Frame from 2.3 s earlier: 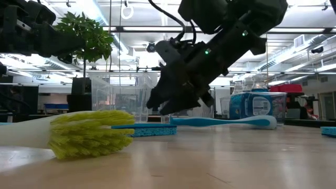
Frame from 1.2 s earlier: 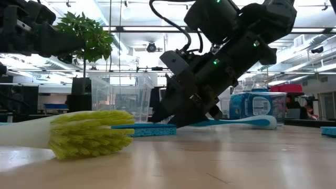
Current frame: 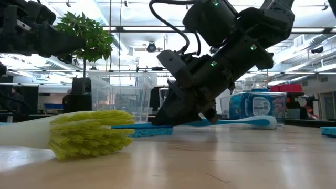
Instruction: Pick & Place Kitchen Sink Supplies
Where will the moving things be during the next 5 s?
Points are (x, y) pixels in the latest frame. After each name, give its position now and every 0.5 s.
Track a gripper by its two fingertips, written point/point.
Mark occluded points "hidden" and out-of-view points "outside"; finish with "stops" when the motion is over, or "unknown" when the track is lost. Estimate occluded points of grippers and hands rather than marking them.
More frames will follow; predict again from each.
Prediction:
blue sponge: (139, 130) (134, 118) (138, 68) (145, 30) (163, 39) (181, 47) (184, 61) (184, 77) (188, 93) (197, 105) (196, 107)
robot's right gripper: (154, 127)/(157, 128) (148, 108)/(149, 108) (148, 59)/(148, 59) (162, 25)/(162, 25) (178, 22)/(178, 22) (190, 37)/(190, 37) (198, 49)/(198, 49) (191, 68)/(191, 68) (189, 78)/(189, 78) stops

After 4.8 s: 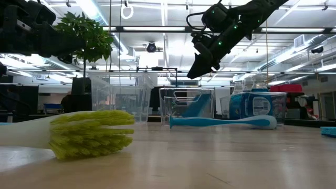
robot's right gripper: (187, 78)/(190, 79) (183, 72)/(185, 75) (166, 30)/(167, 37) (146, 2)/(147, 14) (129, 10)/(128, 27) (101, 15)/(102, 36) (90, 1)/(93, 22) (71, 31)/(75, 46) (58, 79)/(64, 88) (50, 78)/(57, 87) (20, 76)/(29, 85)

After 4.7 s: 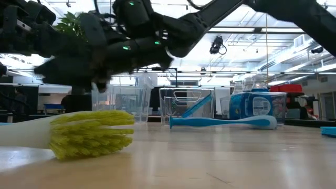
blue sponge: (5, 131) (5, 131) (5, 131) (5, 130) (6, 128) (7, 127) (13, 97) (44, 60) (92, 48) (143, 48) (173, 55)
robot's right gripper: (35, 69)/(43, 78) (27, 92)/(36, 99) (37, 112)/(45, 116) (36, 121)/(44, 126) (39, 123)/(40, 124) (40, 124)/(40, 124) (39, 97)/(39, 97) (68, 54)/(68, 54) (138, 62)/(138, 62) (167, 49)/(167, 49) (184, 55)/(184, 55)

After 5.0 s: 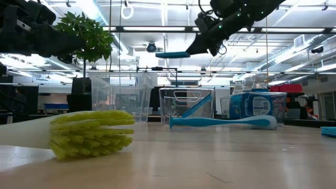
blue sponge: (196, 107) (196, 107) (192, 110) (186, 117) (183, 120) stops
blue sponge: (173, 55) (184, 71) (190, 87) (192, 101) (193, 112) (193, 116) stops
robot's right gripper: (184, 55)/(184, 55) (199, 69)/(199, 69) (197, 83)/(197, 83) (194, 84)/(196, 85) (189, 80)/(192, 82) (189, 55)/(191, 57) (208, 38)/(207, 42) (247, 42)/(242, 45) (303, 56)/(291, 61) outside/(323, 101) outside/(314, 112)

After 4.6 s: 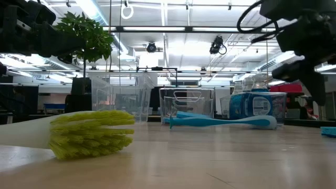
blue sponge: (332, 132) (332, 132) (332, 132) (332, 132) (332, 132) (333, 132) (334, 132) (334, 130) (329, 114) (286, 53) (244, 41)
robot's right gripper: outside/(324, 105) outside/(315, 117) outside/(318, 123) outside/(324, 129) outside/(329, 132) outside/(331, 133) outside/(334, 132) outside (325, 115)/(325, 115) (259, 64)/(259, 64) (203, 14)/(203, 14)

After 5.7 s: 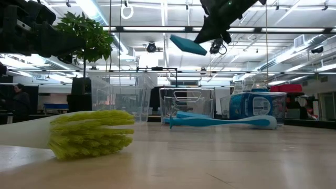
blue sponge: (188, 45) (192, 60) (188, 78) (189, 89) (189, 97) (188, 105) (187, 112) stops
robot's right gripper: (194, 44)/(194, 44) (199, 54)/(199, 54) (188, 66)/(188, 66) (189, 78)/(189, 78) (189, 79)/(190, 79) (190, 77)/(190, 76) (190, 52)/(190, 55) (208, 52)/(204, 56) (227, 82)/(222, 83) (232, 93)/(226, 92) (240, 113)/(230, 109)

